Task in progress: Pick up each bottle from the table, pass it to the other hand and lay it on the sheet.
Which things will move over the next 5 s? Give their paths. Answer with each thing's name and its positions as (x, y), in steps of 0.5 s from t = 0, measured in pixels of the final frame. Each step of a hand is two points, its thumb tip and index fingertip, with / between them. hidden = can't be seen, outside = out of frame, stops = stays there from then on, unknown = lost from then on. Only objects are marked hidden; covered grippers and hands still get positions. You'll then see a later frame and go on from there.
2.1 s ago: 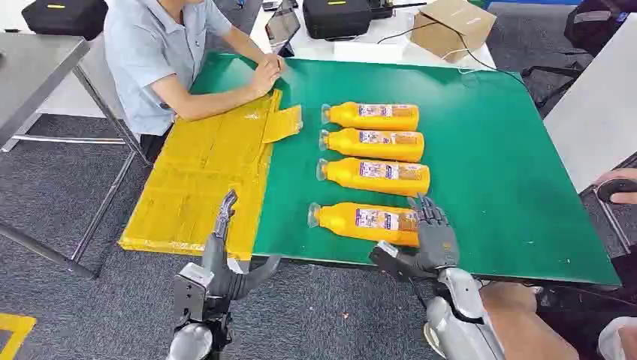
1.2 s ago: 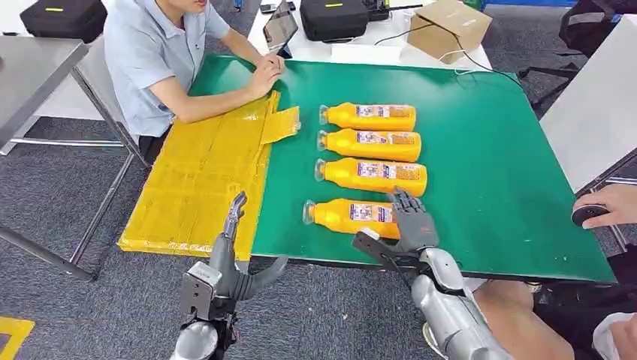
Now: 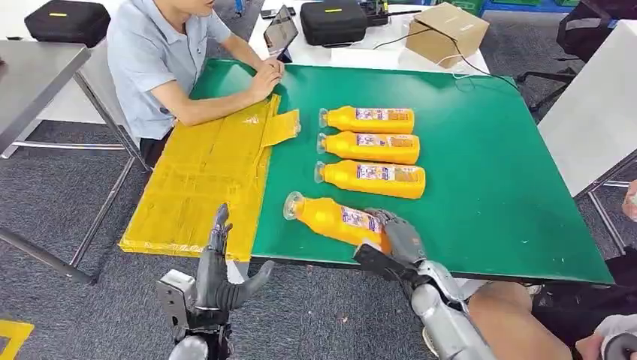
orange detergent bottle: (341, 221) (333, 219) (271, 243) (239, 246) (228, 245) (220, 241) (215, 221) (236, 206) (249, 202) (245, 203) (242, 204)
left robot hand: (271, 263)/(224, 205) (273, 279)/(233, 219) (287, 282)/(252, 210) (282, 272)/(258, 205) (272, 262)/(257, 213) (261, 259)/(246, 218) (253, 239)/(235, 204) (247, 224)/(234, 189) (246, 222)/(242, 183) (247, 225)/(248, 181) (252, 222)/(251, 173)
right robot hand: (362, 245)/(366, 210) (344, 254)/(362, 206) (302, 275)/(302, 221) (279, 279)/(273, 219) (267, 282)/(260, 219) (257, 294)/(254, 222) (262, 302)/(258, 227) (276, 300)/(270, 229) (280, 298)/(270, 228) (278, 300)/(260, 228) (277, 302)/(253, 229)
human hand (person in blue shirt) on the left: (265, 68)/(279, 66) (265, 62)/(279, 58) (264, 61)/(278, 56) (264, 61)/(278, 56) (264, 62)/(278, 58) (265, 63)/(279, 60) (265, 64)/(279, 61) (265, 64)/(279, 61) (265, 64)/(279, 62) (266, 64)/(280, 63) (276, 77)/(290, 80)
human hand with red bracelet: (629, 199)/(624, 209) (627, 257)/(613, 259) (631, 275)/(620, 285) (633, 282)/(623, 291) (634, 285)/(625, 294) (634, 278)/(626, 288) (635, 266)/(631, 275) (589, 272)/(572, 280) (562, 270)/(532, 277) (568, 254)/(535, 258) (572, 241)/(538, 243)

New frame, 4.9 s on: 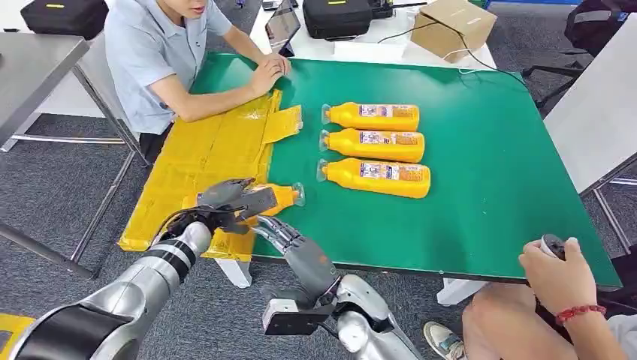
orange detergent bottle: (242, 204) (241, 205) (241, 205) (237, 200) (226, 163) (233, 97) stops
orange detergent bottle: (375, 176) (375, 176) (386, 210) (384, 219) (376, 218) (377, 214) (378, 206) (374, 199) (340, 194) (272, 221) (247, 232)
left robot hand: (249, 227)/(253, 180) (263, 201)/(243, 147) (196, 196)/(125, 152) (201, 219)/(118, 169) (221, 221)/(149, 166) (227, 220)/(159, 164) (229, 221)/(163, 164) (238, 230)/(183, 170) (269, 260)/(232, 185) (274, 261)/(246, 186) (272, 251)/(245, 180)
right robot hand: (277, 301)/(253, 228) (278, 305)/(255, 232) (299, 298)/(304, 227) (363, 259)/(381, 203) (378, 242)/(407, 193) (379, 233)/(404, 191) (384, 226)/(401, 194) (387, 224)/(400, 191) (353, 229)/(365, 185) (299, 252)/(301, 201) (285, 263)/(271, 212)
human hand (person in blue shirt) on the left: (267, 65)/(281, 64) (315, 127)/(330, 143) (340, 186)/(346, 204) (324, 189)/(324, 209) (247, 154)/(253, 170) (258, 93)/(254, 106) (274, 114)/(279, 122) (278, 114)/(283, 122) stops
human hand (person in blue shirt) on the right: (276, 65)/(288, 74) (276, 69)/(289, 75) (276, 70)/(291, 77) (277, 71)/(292, 79) (277, 71)/(291, 79) (275, 72)/(290, 80) (262, 62)/(275, 66) (215, 15)/(217, 2) (214, 9)/(212, 1) (218, 6)/(215, 0) (209, 7)/(203, 0)
human hand with red bracelet: (572, 241)/(538, 243) outside (627, 183)/(615, 179) (595, 185)/(576, 170) (575, 193)/(560, 179) (573, 195)/(563, 179) (588, 191)/(577, 175) (625, 184)/(614, 164) outside (635, 288)/(632, 296) outside

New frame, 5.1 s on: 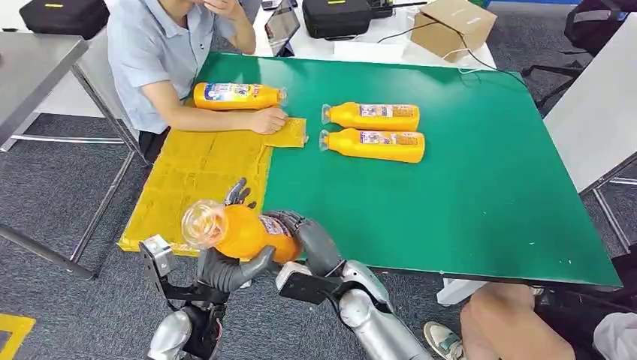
orange detergent bottle: (244, 233) (235, 216) (226, 200) (222, 191) (221, 187) (226, 198) (230, 209) (228, 209) (228, 209) (224, 201) (214, 183)
orange detergent bottle: (373, 145) (373, 145) (373, 145) (373, 145) (373, 145) (373, 145) (373, 145) (375, 146) (380, 176) (382, 219) (380, 217)
left robot hand: (272, 249)/(244, 179) (263, 232)/(227, 177) (255, 215)/(211, 175) (247, 207)/(214, 172) (240, 206)/(230, 168) (243, 217)/(249, 174) (265, 219)/(266, 174) (268, 194)/(243, 149) (218, 200)/(161, 153) (194, 235)/(116, 184) (202, 232)/(129, 178)
right robot hand: (284, 265)/(267, 214) (286, 272)/(273, 212) (289, 280)/(279, 210) (293, 284)/(286, 211) (299, 285)/(293, 214) (302, 285)/(297, 216) (304, 288)/(299, 218) (313, 295)/(312, 223) (343, 283)/(356, 217) (378, 254)/(407, 203) (392, 241)/(420, 200)
human hand (person in blue shirt) on the left: (281, 110)/(286, 118) (281, 110)/(286, 118) (281, 110)/(286, 118) (281, 110)/(286, 118) (281, 110)/(286, 118) (281, 110)/(286, 118) (281, 110)/(286, 118) (303, 118)/(310, 127) (337, 159)/(344, 171) (316, 194)/(321, 209) (262, 177)/(268, 192)
human hand (person in blue shirt) on the right: (206, 7)/(200, 0) (207, 7)/(200, 0) (208, 7)/(201, 0) (208, 7)/(201, 0) (208, 8)/(201, 0) (208, 7)/(201, 0) (208, 8)/(201, 0) (211, 11)/(207, 1) (226, 17)/(226, 5) (229, 18)/(231, 7) (211, 10)/(209, 1)
human hand with red bracelet: outside outside (630, 261)/(615, 254) (601, 259)/(581, 256) (552, 257)/(525, 259) (566, 244)/(533, 247) (612, 234)/(577, 239) (629, 239)/(600, 248) outside (596, 188)/(577, 173) (565, 199)/(550, 185)

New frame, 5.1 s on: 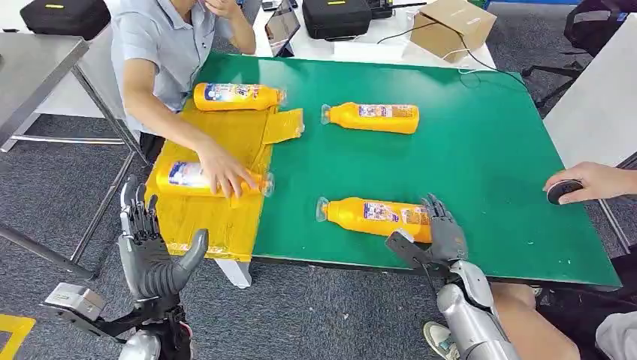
orange detergent bottle: (212, 179) (221, 125) stops
orange detergent bottle: (379, 217) (376, 215) (369, 209) (353, 201) (330, 192) (247, 231) (233, 234) (227, 229) (228, 213) (234, 197) (261, 183)
left robot hand: (204, 232)/(131, 177) (215, 226)/(147, 170) (218, 223)/(153, 168) (224, 234)/(164, 182) (258, 258)/(217, 195) (269, 256)/(235, 185) (266, 249)/(236, 182) (255, 239)/(239, 199) (257, 223)/(232, 188) (260, 208)/(232, 176) (267, 201)/(259, 164)
right robot hand: (395, 239)/(423, 200) (388, 235)/(414, 194) (386, 231)/(405, 197) (375, 238)/(393, 198) (352, 231)/(376, 185) (294, 258)/(299, 203) (295, 259)/(282, 207) (294, 259)/(277, 208) (295, 269)/(281, 205) (302, 274)/(292, 199) (330, 254)/(334, 185)
human hand (person in blue shirt) on the left: (251, 174)/(258, 189) (250, 130)/(244, 146) (228, 173)/(224, 182) (233, 175)/(229, 184) (234, 175)/(229, 184) (235, 175)/(230, 184) (222, 172)/(218, 181) (163, 162)/(162, 173) (165, 165)/(164, 175) stops
human hand (person in blue shirt) on the right: (207, 8)/(204, 0) (209, 3)/(204, 0) (209, 4)/(203, 0) (203, 6)/(196, 0) stops
human hand with red bracelet: (559, 201)/(544, 188) (552, 210)/(539, 197) (566, 207)/(554, 193) (622, 208)/(618, 191) (635, 253)/(631, 260) (635, 292)/(627, 299) (635, 297)/(628, 305) (635, 298)/(629, 306) (629, 281)/(615, 281) (621, 269)/(598, 264) (600, 279)/(568, 278)

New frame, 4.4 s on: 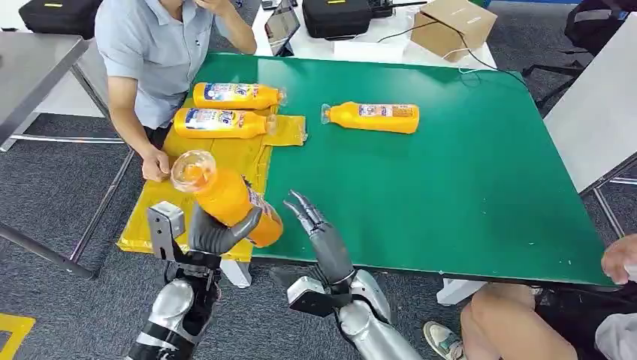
orange detergent bottle: (229, 200) (255, 186) (276, 176) (271, 183) (259, 194) (241, 205) (235, 208) stops
orange detergent bottle: (372, 116) (372, 116) (372, 116) (372, 116) (372, 116) (372, 116) (372, 116) (372, 116) (376, 122) (374, 165) (365, 216)
left robot hand: (259, 210)/(227, 179) (265, 203)/(254, 166) (270, 198)/(275, 157) (265, 205)/(273, 164) (256, 214)/(266, 174) (247, 226)/(253, 183) (255, 225)/(254, 176) (238, 205)/(212, 153) (207, 199)/(149, 143) (202, 216)/(134, 152) (222, 215)/(162, 150)
right robot hand: (297, 277)/(284, 202) (325, 258)/(326, 188) (347, 242)/(358, 175) (343, 241)/(354, 170) (341, 247)/(351, 174) (341, 255)/(351, 186) (346, 256)/(356, 191) (365, 262)/(377, 197) (374, 267)/(395, 204) (373, 265)/(400, 206) (383, 255)/(407, 199)
human hand (person in blue shirt) on the left: (167, 167)/(165, 176) (166, 167)/(164, 176) (165, 167)/(163, 176) (167, 167)/(164, 176) (167, 167)/(164, 176) (167, 167)/(164, 176) (165, 166)/(164, 175) (232, 126)/(237, 136) (322, 102)/(325, 115) (349, 156)/(334, 172) (320, 196)/(310, 214)
human hand (person in blue shirt) on the right: (200, 6)/(193, 0) (201, 6)/(194, 0) (201, 6)/(194, 0) (200, 7)/(193, 0) (202, 6)/(196, 0) (217, 4)/(212, 0) (232, 2)/(231, 0) (240, 2)/(241, 0) (245, 4)/(249, 0) (249, 7)/(256, 0) (249, 10)/(254, 1)
human hand with red bracelet: (625, 267)/(604, 261) (604, 277)/(574, 275) (583, 283)/(546, 285) (564, 271)/(530, 272) (535, 264)/(505, 265) (532, 267)/(498, 270) (582, 261)/(548, 272) outside outside (611, 191)/(595, 180) (578, 196)/(559, 181)

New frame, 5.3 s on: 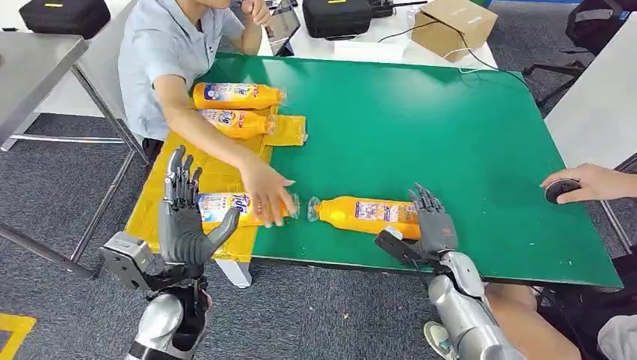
orange detergent bottle: (235, 209) (207, 165) (207, 150) stops
orange detergent bottle: (370, 216) (366, 212) (356, 207) (379, 185) (304, 212) (258, 239) (252, 232) (245, 226) (228, 217) (237, 205) (235, 202)
left robot hand: (236, 210)/(182, 147) (241, 203)/(188, 144) (241, 201)/(189, 146) (239, 225)/(200, 176) (274, 252)/(232, 197) (291, 260)/(262, 184) (288, 248)/(265, 183) (277, 242)/(243, 194) (257, 234)/(212, 200) (242, 222)/(242, 183) (237, 221)/(245, 182)
right robot hand: (383, 242)/(410, 190) (386, 233)/(409, 188) (384, 239)/(395, 200) (386, 230)/(412, 194) (333, 252)/(350, 203) (295, 273)/(296, 214) (291, 270)/(292, 211) (302, 288)/(302, 223) (320, 304)/(321, 235) (342, 290)/(340, 232) (335, 285)/(331, 228)
human hand (person in blue shirt) on the left: (294, 183)/(295, 212) (232, 155)/(229, 180) (230, 145)/(221, 164) (161, 191)/(155, 201) (163, 195)/(156, 207) (164, 197)/(156, 209) (150, 188)/(147, 199) (162, 156)/(159, 167) (171, 131)/(169, 142) (175, 122)/(173, 134) (179, 119)/(177, 130)
human hand (person in blue shirt) on the right: (246, 9)/(250, 0) (229, 3)/(231, 0) (213, 3)/(210, 0) outside (214, 5)/(212, 0) (216, 8)/(220, 2) (219, 34)/(231, 42) (207, 53)/(220, 59) (198, 68)/(211, 73) stops
human hand with red bracelet: (558, 200)/(542, 185) (553, 218)/(538, 207) (600, 185)/(578, 180) (634, 214)/(626, 219) (633, 266)/(623, 273) (634, 294)/(625, 302) (635, 294)/(630, 303) (635, 263)/(628, 270) (634, 235)/(626, 240) (539, 242)/(504, 243) (495, 237)/(469, 238)

